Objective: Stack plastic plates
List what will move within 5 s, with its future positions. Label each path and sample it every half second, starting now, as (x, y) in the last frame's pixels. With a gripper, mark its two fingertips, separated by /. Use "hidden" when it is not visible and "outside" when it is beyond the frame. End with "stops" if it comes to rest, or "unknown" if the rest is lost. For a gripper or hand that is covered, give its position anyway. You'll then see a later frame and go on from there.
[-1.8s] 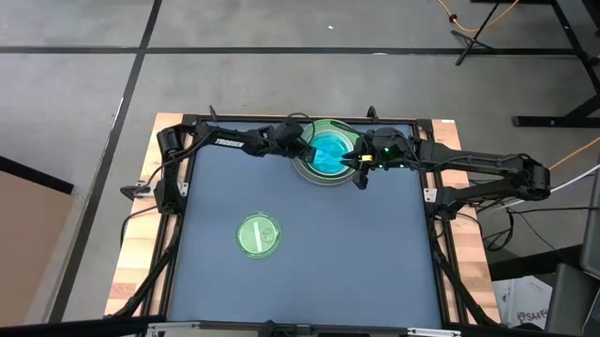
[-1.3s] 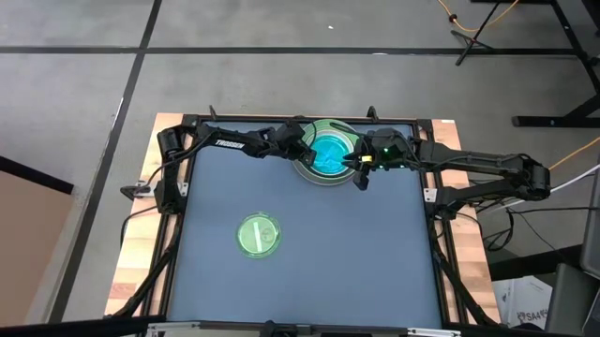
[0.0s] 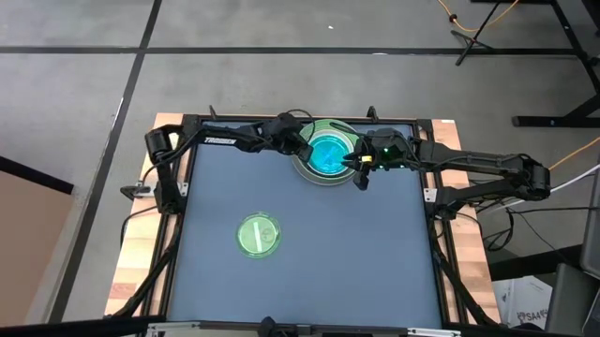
robot's left gripper: (307, 144)/(310, 146) (301, 147)/(304, 150) (291, 161)/(293, 166) (259, 176)/(260, 180) (262, 186)/(262, 191) (268, 196)/(268, 201) (268, 206)/(267, 211) (270, 211)/(269, 216) stops

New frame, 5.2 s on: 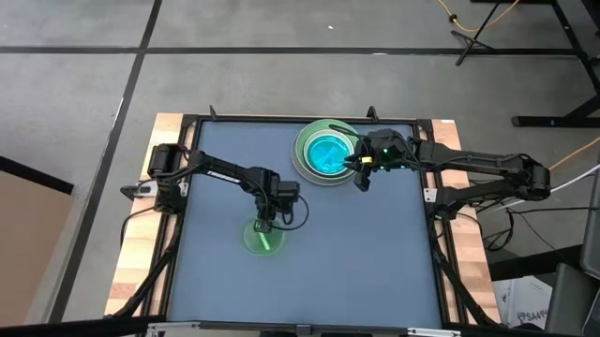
translucent green plate: (263, 235) (264, 235) (269, 242) (284, 238) (298, 231) (305, 223) (309, 220) (318, 187) (325, 157) (326, 143) (328, 147)
robot's left gripper: (271, 216)/(270, 219) (270, 218)/(270, 218) (271, 221)/(271, 221) (282, 216)/(282, 216) (292, 209)/(292, 209) (297, 202)/(297, 202) (301, 199)/(301, 199) (313, 175)/(313, 175) (309, 142)/(309, 142) (310, 131)/(310, 131) (312, 136)/(312, 136)

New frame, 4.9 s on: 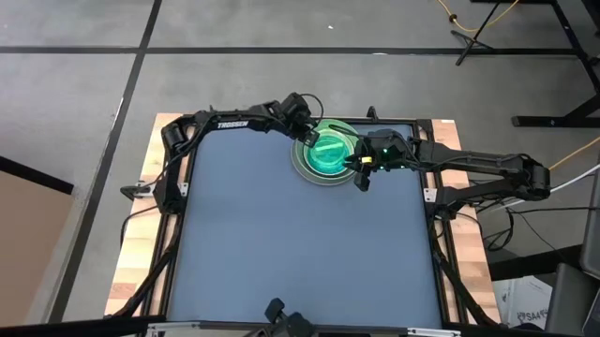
robot's left gripper: (312, 136)/(312, 136) (313, 139)/(313, 139) (313, 138)/(313, 138) (313, 138)/(313, 138) (311, 137)/(315, 139) (316, 144)/(318, 145) (321, 150)/(321, 150) (296, 146)/(296, 146) (250, 142)/(250, 142) (214, 147)/(214, 147) (209, 169)/(209, 169)
robot's right gripper: (344, 164)/(345, 160) (344, 165)/(345, 160) (344, 165)/(345, 160) (344, 164)/(345, 160) (344, 165)/(345, 160) (344, 165)/(345, 160) (344, 165)/(345, 161) (345, 157)/(346, 153) (375, 147)/(376, 142) (401, 155)/(401, 150) (394, 171)/(394, 166)

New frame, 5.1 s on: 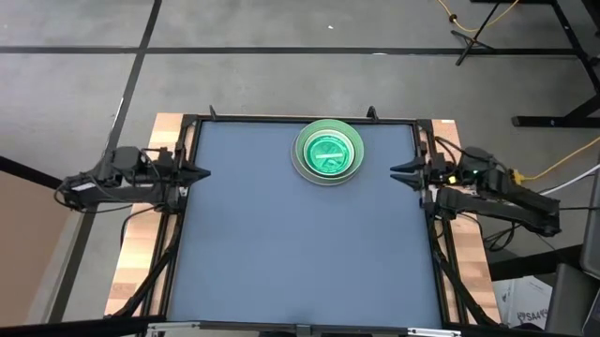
robot's left gripper: (210, 172)/(210, 172) (224, 185)/(224, 185) (232, 188)/(232, 188) (237, 191)/(237, 191) stops
robot's right gripper: (391, 174)/(391, 169) (378, 182)/(378, 177) (376, 185)/(376, 180) (376, 185)/(375, 180) (374, 186)/(373, 182) (371, 182)/(371, 178) (371, 178)/(371, 175) (369, 186)/(370, 182) (372, 188)/(372, 183) (376, 188)/(376, 184) (376, 192)/(376, 188)

